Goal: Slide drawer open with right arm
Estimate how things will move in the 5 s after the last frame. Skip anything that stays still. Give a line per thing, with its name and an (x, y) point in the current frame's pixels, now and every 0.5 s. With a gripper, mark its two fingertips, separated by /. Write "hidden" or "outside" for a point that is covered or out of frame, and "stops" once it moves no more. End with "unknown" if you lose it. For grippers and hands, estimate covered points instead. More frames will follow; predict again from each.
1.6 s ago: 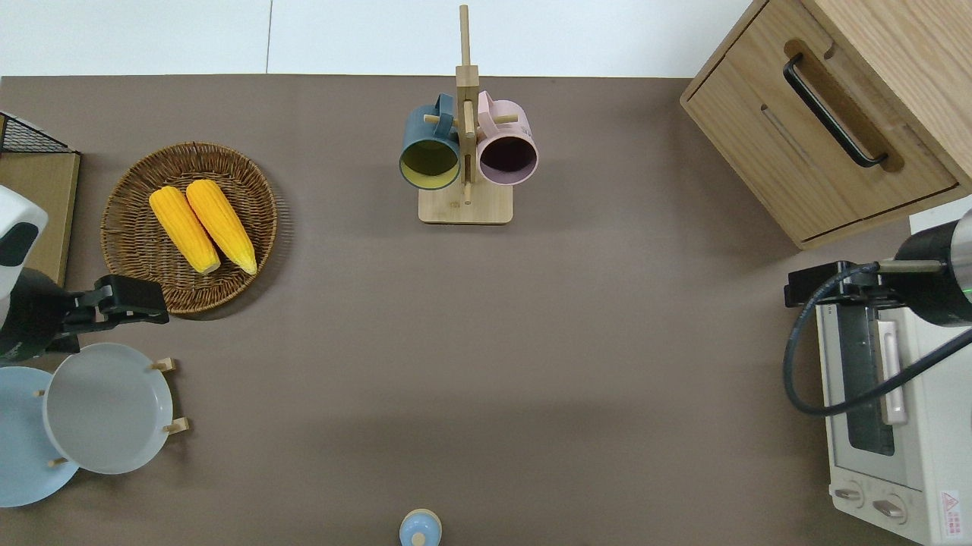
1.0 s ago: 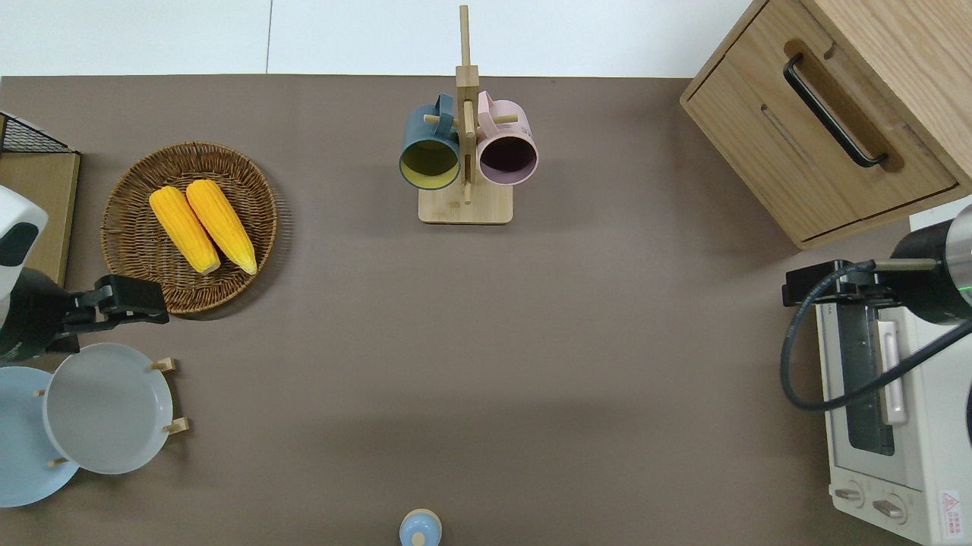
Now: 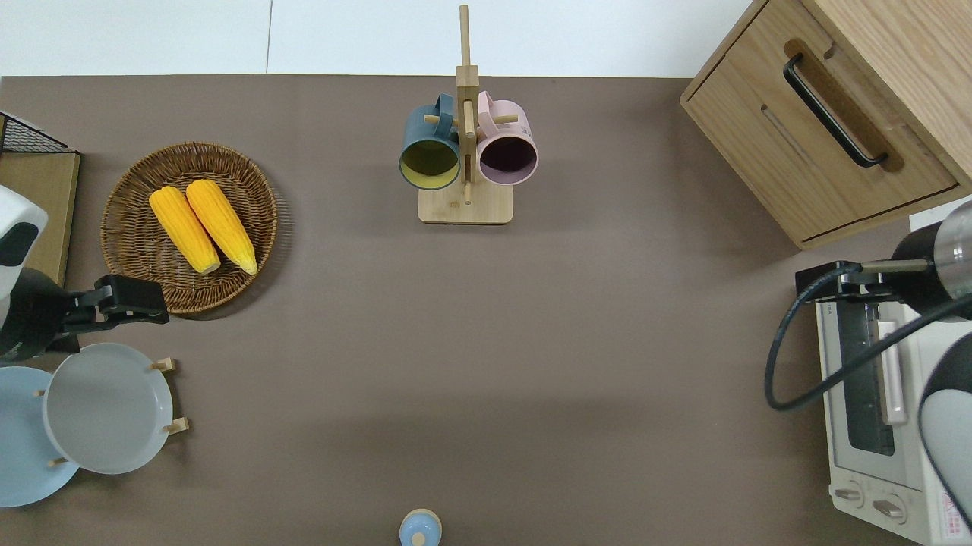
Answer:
robot's right gripper: (904, 293)/(811, 294) (910, 279)/(807, 290) (905, 260)/(802, 277) (925, 222)/(823, 248) (910, 151)/(824, 193) (869, 109)/(806, 159) (854, 95)/(805, 143) (853, 89)/(811, 132) (854, 86)/(814, 127) (856, 84)/(814, 121) (843, 95)/(830, 105)

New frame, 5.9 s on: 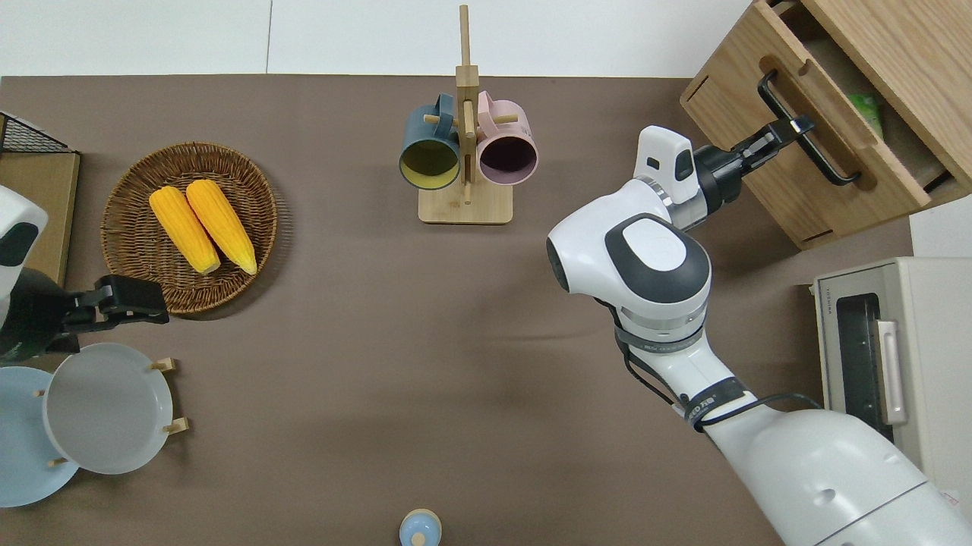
wooden drawer with black handle: (899, 67) (851, 101) (806, 132) (781, 150) (768, 160) stops
small green packet: (861, 118) (814, 154) (768, 184) (744, 202) (732, 211) (731, 213) (732, 214) (732, 214) (732, 214) (732, 214) hidden
robot's right gripper: (811, 117)/(803, 124) (761, 153)/(753, 159) (710, 189)/(704, 194) (685, 207)/(679, 212) (672, 216)/(667, 221) (671, 213)/(657, 224) (668, 210)/(640, 229) (657, 224)/(619, 240) (653, 233)/(594, 248) (720, 239)/(633, 243) (797, 252)/(701, 246)

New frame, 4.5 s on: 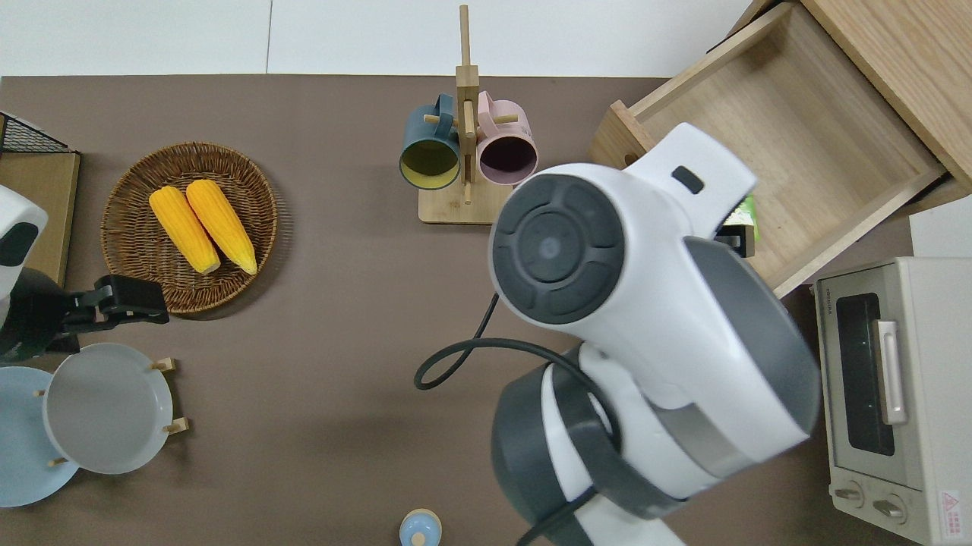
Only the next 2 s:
robot's right gripper: (724, 241)/(636, 244) (802, 252)/(706, 245) (869, 259)/(775, 249) (899, 257)/(811, 251) (926, 259)/(839, 251)

